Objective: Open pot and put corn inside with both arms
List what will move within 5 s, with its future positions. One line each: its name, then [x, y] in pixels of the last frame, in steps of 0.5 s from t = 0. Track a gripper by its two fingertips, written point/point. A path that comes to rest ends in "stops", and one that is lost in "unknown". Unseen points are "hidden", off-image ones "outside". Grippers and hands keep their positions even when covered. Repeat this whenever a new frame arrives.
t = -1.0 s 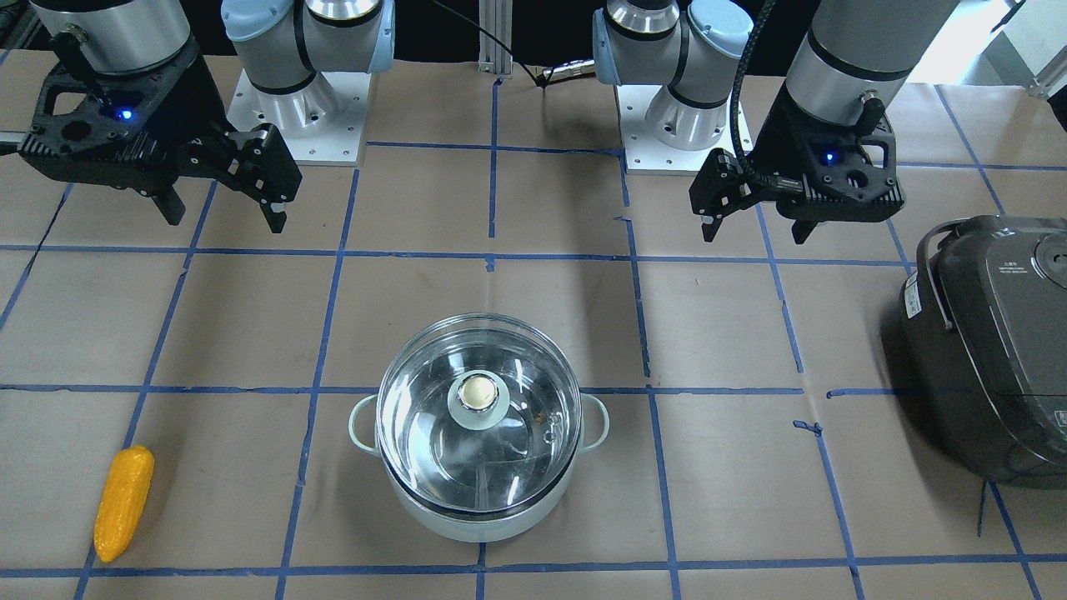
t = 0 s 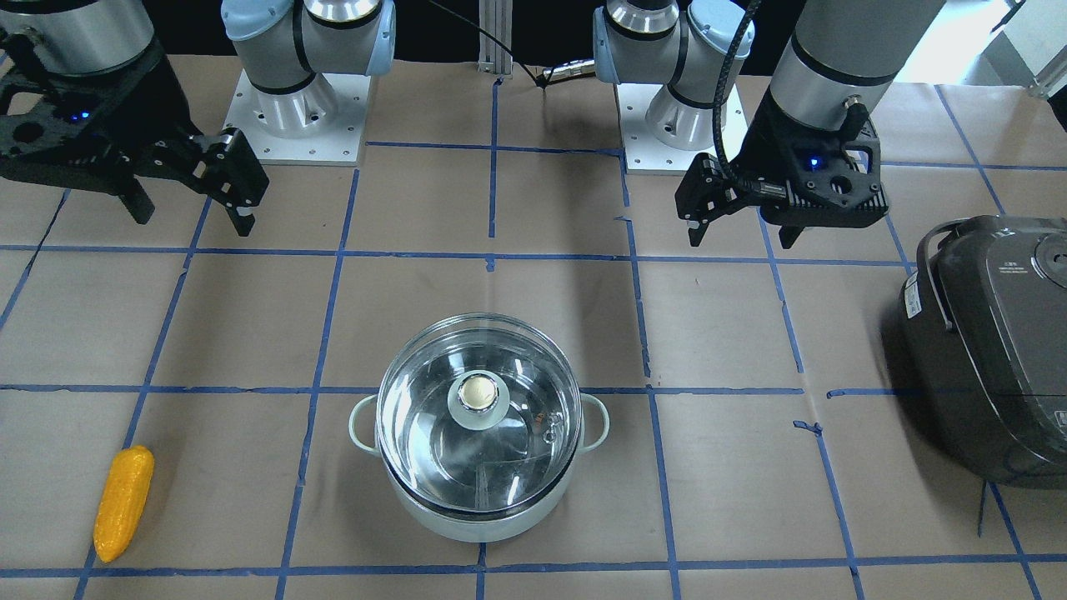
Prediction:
glass pot lid: [478, 413] [478, 413] [478, 413] [478, 413] [478, 413] [478, 413] [488, 413] [583, 408] [678, 403] [736, 420] [748, 464]
yellow corn cob: [123, 502] [123, 502] [123, 502] [123, 502] [121, 501] [105, 500] [103, 495] [236, 466] [368, 436] [451, 423] [472, 429]
robot's left gripper: [776, 246]/[694, 243] [689, 249]/[606, 244] [562, 315]/[481, 310] [520, 367]/[441, 365] [512, 398]/[435, 397] [511, 399]/[437, 399] [496, 400]/[455, 399] [532, 364]/[487, 363] [716, 377]/[669, 377] [811, 428]/[769, 430] [789, 480]/[752, 482]
robot's right gripper: [239, 237]/[146, 224] [137, 349]/[48, 334] [133, 477]/[50, 475] [137, 506]/[61, 507] [159, 494]/[91, 495] [139, 499]/[107, 499] [119, 487]/[87, 488] [245, 436]/[211, 436] [442, 410]/[411, 408] [512, 419]/[483, 419] [508, 425]/[481, 425]

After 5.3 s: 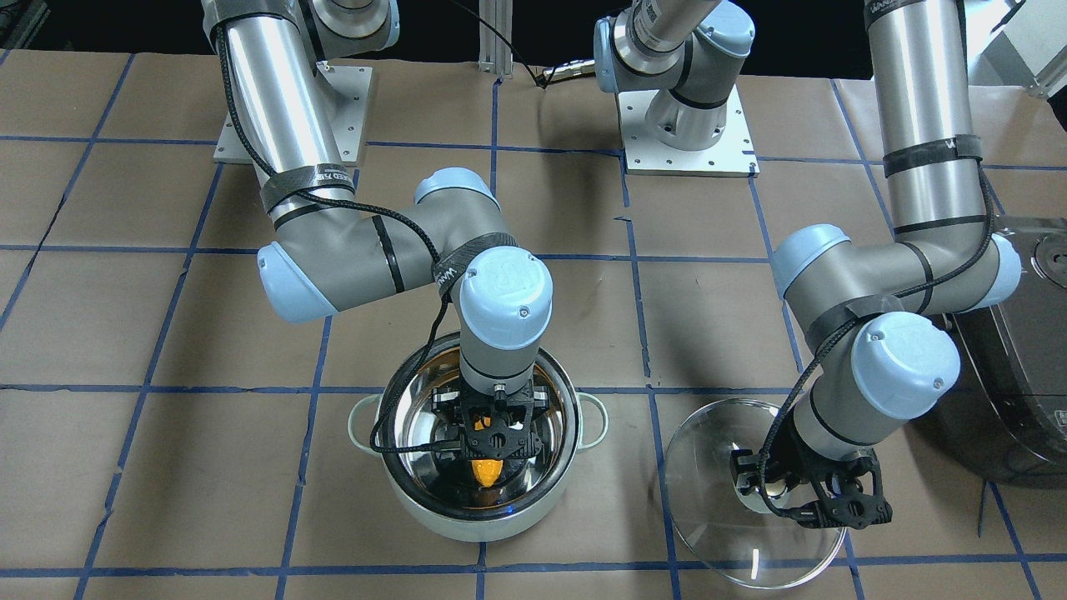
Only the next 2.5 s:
robot's left gripper: [778, 486]/[743, 488] [777, 487]/[743, 489] [785, 487]/[749, 490] [811, 464]/[746, 471] [821, 346]/[746, 350] [773, 273]/[692, 269]
robot's right gripper: [501, 427]/[474, 427] [499, 427]/[471, 428] [512, 425]/[459, 426] [484, 359]/[402, 356] [389, 237]/[303, 230] [358, 193]/[277, 184]

